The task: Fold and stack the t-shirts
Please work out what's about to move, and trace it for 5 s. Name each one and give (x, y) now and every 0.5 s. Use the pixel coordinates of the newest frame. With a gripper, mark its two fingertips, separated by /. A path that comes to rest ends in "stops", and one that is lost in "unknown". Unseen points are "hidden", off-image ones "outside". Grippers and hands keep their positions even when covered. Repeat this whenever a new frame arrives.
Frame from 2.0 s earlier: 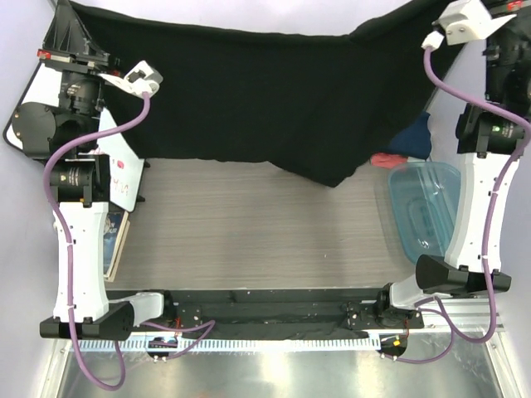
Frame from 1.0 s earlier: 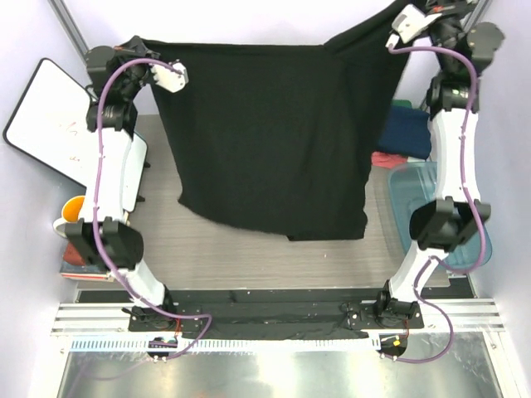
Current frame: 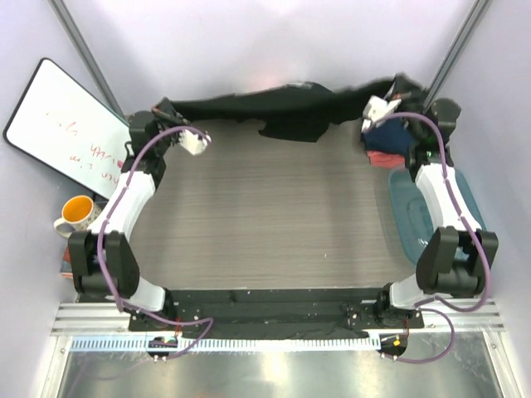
black floral-print t-shirt: (289, 107) (266, 168) (262, 182) (260, 189) (259, 193) (261, 193) (261, 186) (260, 182) (258, 180) stops
robot's left gripper: (163, 102)/(163, 102) (167, 173)/(167, 173) (165, 231)/(165, 231) (162, 252)/(162, 252) (160, 262)/(160, 262) (162, 250)/(162, 250) (161, 229)/(161, 229) (155, 217)/(155, 217) (155, 216)/(155, 216) (154, 212)/(154, 212) (153, 209)/(153, 209)
robot's right gripper: (399, 77)/(399, 77) (372, 167)/(372, 167) (372, 210)/(372, 210) (379, 236)/(379, 236) (384, 242)/(384, 242) (379, 213)/(379, 213) (372, 177)/(372, 177) (355, 155)/(355, 155) (338, 135)/(338, 135) (332, 128)/(332, 128) (331, 125)/(331, 125)

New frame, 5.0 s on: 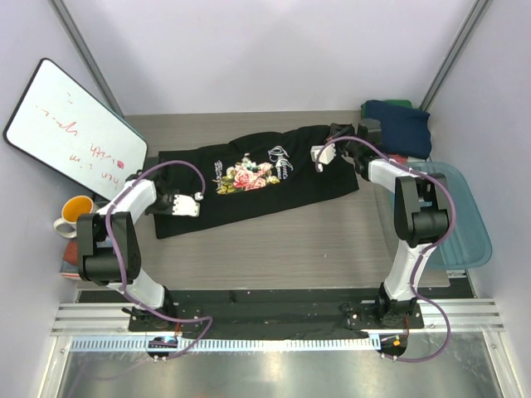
black floral-print t-shirt: (257, 177) (256, 177) (256, 177) (255, 177) (256, 177) (261, 183) (266, 188) stops
robot's left gripper: (153, 209)/(153, 209) (153, 208)/(153, 208) (150, 203)/(149, 213) (149, 187)/(151, 196) (168, 201)/(168, 201) (170, 207)/(170, 207) (168, 206)/(168, 206) (167, 207)/(167, 207) (175, 154)/(175, 154) (192, 142)/(192, 142) (199, 153)/(199, 153)
robot's right gripper: (331, 125)/(331, 125) (327, 124)/(327, 124) (330, 130)/(328, 114) (342, 142)/(342, 142) (348, 169)/(348, 169) (345, 187)/(345, 187) (352, 201)/(352, 201) (370, 235)/(369, 233) (349, 161)/(349, 159) (338, 154)/(338, 154) (339, 152)/(339, 152)

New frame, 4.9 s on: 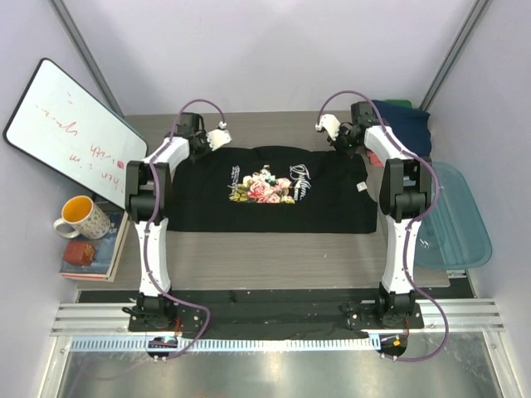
robot's left gripper: (199, 154)/(199, 154) (198, 154)/(198, 154) (188, 158)/(188, 158) (184, 148)/(185, 149) (196, 136)/(202, 149) (207, 174)/(207, 174) (244, 158)/(244, 158) (260, 170)/(260, 170) (257, 165)/(257, 165) (250, 162)/(250, 162) (247, 144)/(248, 148)
robot's right gripper: (338, 152)/(338, 152) (341, 157)/(341, 157) (349, 153)/(349, 153) (349, 154)/(353, 145) (336, 155)/(341, 139) (331, 166)/(331, 164) (329, 195)/(329, 195) (327, 198)/(327, 198) (328, 206)/(328, 206) (329, 209)/(329, 209) (324, 193)/(323, 186)

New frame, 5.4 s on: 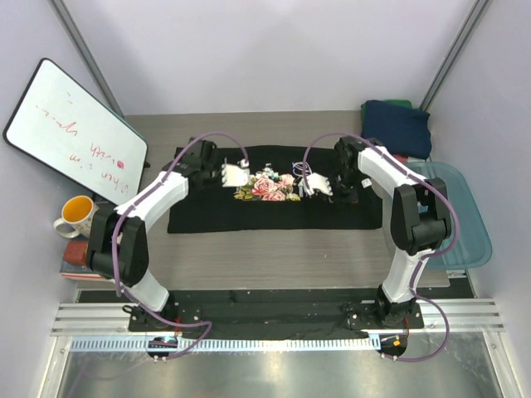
black floral-print t-shirt: (274, 189) (274, 189) (273, 191) (270, 200) stops
robot's left gripper: (214, 175)/(214, 175) (208, 212)/(208, 212) (205, 219)/(205, 219) (198, 239)/(198, 239) (201, 189)/(204, 202) (203, 203)/(205, 216) stops
robot's right gripper: (338, 209)/(338, 209) (342, 218)/(342, 218) (341, 218)/(341, 218) (347, 239)/(347, 239) (330, 190)/(329, 179) (316, 192)/(316, 178) (316, 193)/(314, 178) (316, 190)/(316, 189) (319, 186)/(319, 186) (329, 199)/(329, 199) (343, 221)/(341, 217)

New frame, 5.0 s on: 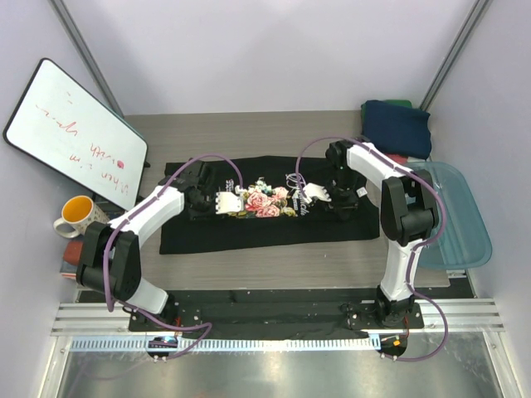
robot's right gripper: (343, 221)/(341, 217) (341, 214)/(338, 207) (326, 190)/(323, 183) (331, 210)/(327, 204) (331, 208)/(328, 202) (329, 212)/(328, 211) (325, 196)/(325, 196) (317, 188)/(317, 188) (300, 183)/(300, 183) (299, 182)/(296, 166) (340, 172)/(346, 162)

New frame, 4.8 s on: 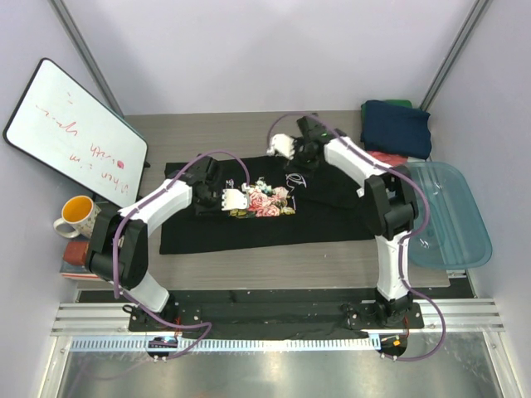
robot's right gripper: (303, 173)/(306, 157) (349, 194)/(354, 187) (344, 192)/(347, 186) (344, 191)/(346, 187) (338, 192)/(341, 187) (338, 190)/(338, 190) (337, 170)/(337, 170) (330, 172)/(330, 172) (333, 165)/(339, 153) (313, 157)/(316, 146) (300, 186)/(301, 178)

